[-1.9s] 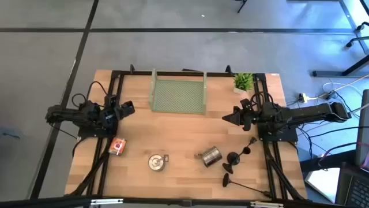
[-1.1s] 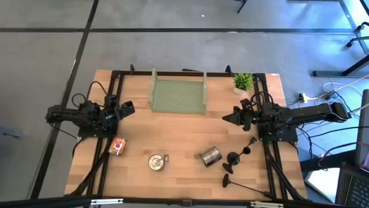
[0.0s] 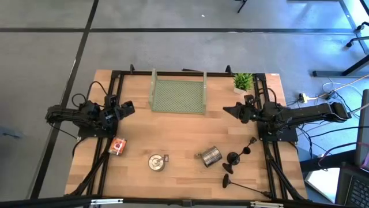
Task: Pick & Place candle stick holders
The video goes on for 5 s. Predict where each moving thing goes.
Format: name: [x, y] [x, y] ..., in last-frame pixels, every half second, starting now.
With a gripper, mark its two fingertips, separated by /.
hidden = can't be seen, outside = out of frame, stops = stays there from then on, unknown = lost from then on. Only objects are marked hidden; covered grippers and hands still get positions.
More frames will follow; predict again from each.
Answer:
green perforated shelf riser: [178, 95] [178, 95] [178, 95] [178, 95] [178, 95] [178, 95] [178, 95] [176, 94] [173, 94] [169, 91] [170, 90]
robot's left gripper: [135, 110]/[134, 110] [135, 110]/[134, 110] [128, 90]/[128, 90] [107, 83]/[106, 83] [135, 109]/[135, 110] [135, 102]/[135, 102] stops
robot's right gripper: [223, 108]/[223, 108] [227, 98]/[227, 98] [228, 97]/[227, 97] [226, 97]/[226, 98] [220, 103]/[220, 104] [199, 88]/[205, 93] [200, 90]/[209, 94] [197, 88]/[205, 91] [192, 85]/[195, 86] [188, 83]/[188, 83] [182, 75]/[182, 75]

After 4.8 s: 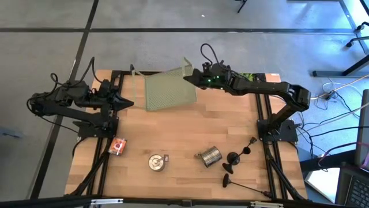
green perforated shelf riser: [168, 88] [172, 91] [175, 97] [176, 103] [176, 105] [177, 108] [178, 109] stops
robot's left gripper: [135, 104]/[135, 104] [135, 104]/[135, 105] [126, 101]/[126, 101] [140, 115]/[140, 115] [141, 105]/[141, 105] [141, 102]/[142, 103] [142, 102]/[143, 104] [142, 106]/[143, 107] stops
robot's right gripper: [183, 77]/[183, 77] [183, 74]/[183, 74] [184, 75]/[184, 75] [182, 79]/[182, 79] [180, 83]/[180, 83] [180, 81]/[180, 81] [183, 82]/[183, 82] [188, 78]/[193, 77] [184, 69]/[192, 68] [186, 77]/[194, 77] [182, 81]/[189, 81]

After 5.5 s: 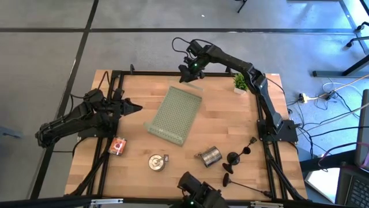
green perforated shelf riser: [175, 114] [173, 118] [172, 120] [171, 119] [169, 119] [172, 109] [175, 96] [178, 91] [184, 105] [188, 120] [188, 120]
robot's left gripper: [143, 108]/[142, 109] [143, 108]/[142, 109] [142, 108]/[141, 109] [142, 109]/[141, 110] [142, 109]/[141, 110] [142, 109]/[141, 110] [142, 108]/[141, 109] [130, 90]/[126, 93] [141, 94]/[139, 95] [154, 106]/[152, 107] [165, 105]/[162, 108]
robot's right gripper: [180, 83]/[184, 83] [178, 88]/[182, 88] [176, 97]/[180, 98] [175, 97]/[176, 98] [173, 96]/[174, 96] [171, 84]/[171, 84] [171, 73]/[171, 73] [175, 66]/[175, 66] [182, 90]/[182, 90] [183, 101]/[183, 101] [183, 103]/[183, 103]

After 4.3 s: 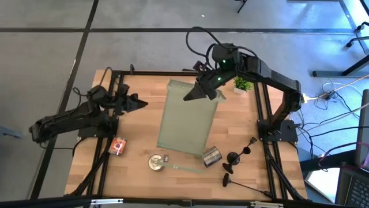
green perforated shelf riser: [189, 120] [188, 120] [188, 120] [188, 120] [186, 119] [183, 120] [170, 112] [163, 95] [170, 90] [176, 91] [183, 92]
robot's left gripper: [149, 104]/[146, 106] [160, 106]/[157, 108] [169, 107]/[166, 109] [173, 114]/[170, 116] [174, 113]/[172, 114] [172, 113]/[172, 113] [162, 99]/[162, 100] [165, 91]/[165, 91] [177, 85]/[177, 85] [191, 91]/[191, 91] [193, 96]/[193, 97]
robot's right gripper: [184, 99]/[184, 99] [183, 104]/[183, 104] [182, 103]/[182, 103] [183, 103]/[183, 103] [182, 103]/[182, 103] [181, 99]/[181, 98] [190, 64]/[192, 63] [193, 68]/[195, 65] [192, 76]/[195, 72] [195, 95]/[197, 88] [198, 105]/[200, 95]

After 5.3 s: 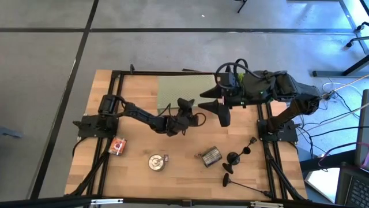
green perforated shelf riser: [187, 93] [186, 95] [186, 97] [186, 99] [186, 102] [187, 105] stops
robot's left gripper: [194, 102]/[194, 102] [192, 103]/[192, 104] [192, 104]/[192, 107] [191, 108]/[192, 112] [189, 105]/[191, 111] [190, 106]/[193, 113] [190, 110]/[193, 118] [190, 114]/[192, 123] [187, 128]/[189, 135] [186, 136]/[192, 147] [181, 130]/[187, 144]

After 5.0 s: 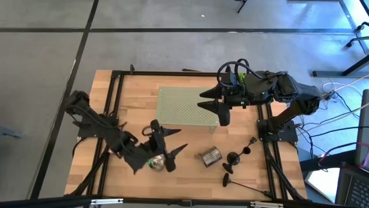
robot's left gripper: [181, 130]/[187, 144] [176, 125]/[178, 136] [162, 107]/[164, 116] [154, 102]/[156, 109] [155, 105]/[155, 105] [156, 96]/[158, 100] [156, 98]/[158, 103] [156, 101]/[158, 105] [150, 97]/[154, 100] [151, 98]/[154, 100] [148, 103]/[149, 104]
robot's right gripper: [198, 105]/[200, 96] [198, 111]/[200, 103] [189, 118]/[189, 109] [170, 115]/[171, 108] [167, 106]/[167, 105] [168, 109]/[167, 103] [168, 110]/[168, 104] [169, 111]/[169, 105] [171, 110]/[174, 104] [166, 113]/[168, 106] [164, 111]/[167, 106]

